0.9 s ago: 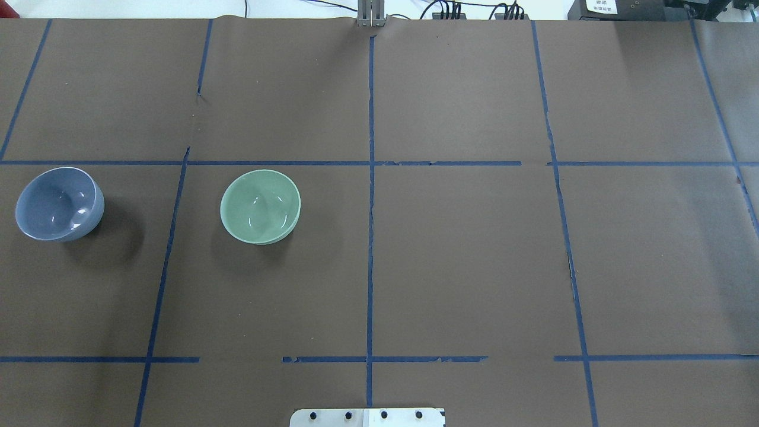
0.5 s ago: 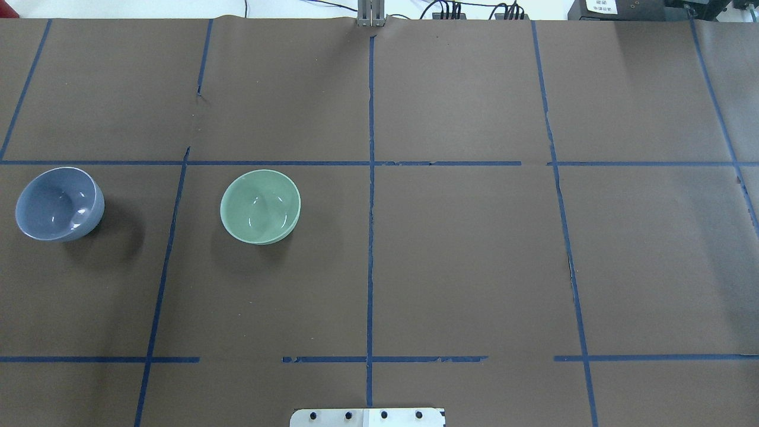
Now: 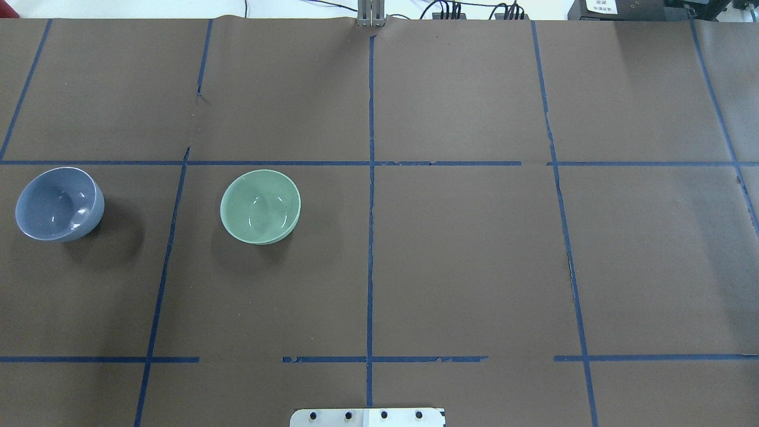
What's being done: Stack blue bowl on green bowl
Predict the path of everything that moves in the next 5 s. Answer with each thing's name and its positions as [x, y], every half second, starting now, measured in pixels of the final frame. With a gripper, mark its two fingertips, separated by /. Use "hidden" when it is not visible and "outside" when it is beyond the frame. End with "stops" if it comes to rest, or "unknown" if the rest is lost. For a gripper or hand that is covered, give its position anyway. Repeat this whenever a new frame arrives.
blue bowl: [59, 204] [59, 204] [59, 204] [59, 204] [63, 203] [64, 203] [63, 204] [64, 206] [71, 196] [120, 177] [184, 169]
black robot gripper: outside outside [18, 200]/[0, 211] [34, 209]/[0, 219] [43, 211]/[10, 215] [44, 210]/[15, 212] [40, 213]/[16, 215] [35, 214]/[19, 215] [36, 201]/[24, 201] [83, 186]/[72, 186] [147, 183]/[137, 183]

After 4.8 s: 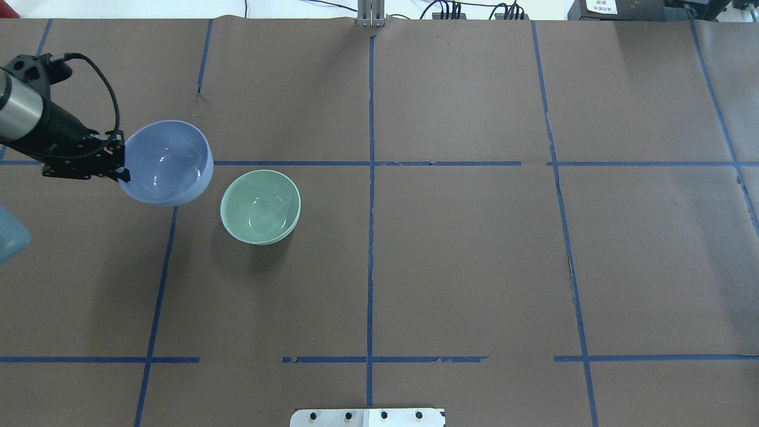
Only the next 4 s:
blue bowl: [166, 163] [221, 183] [258, 200] stops
black robot gripper: [128, 177]/[119, 177] [185, 197]/[176, 197] [223, 214]/[215, 214] [230, 216]/[214, 220] [217, 190]/[175, 205] [95, 166]/[39, 171] outside outside outside

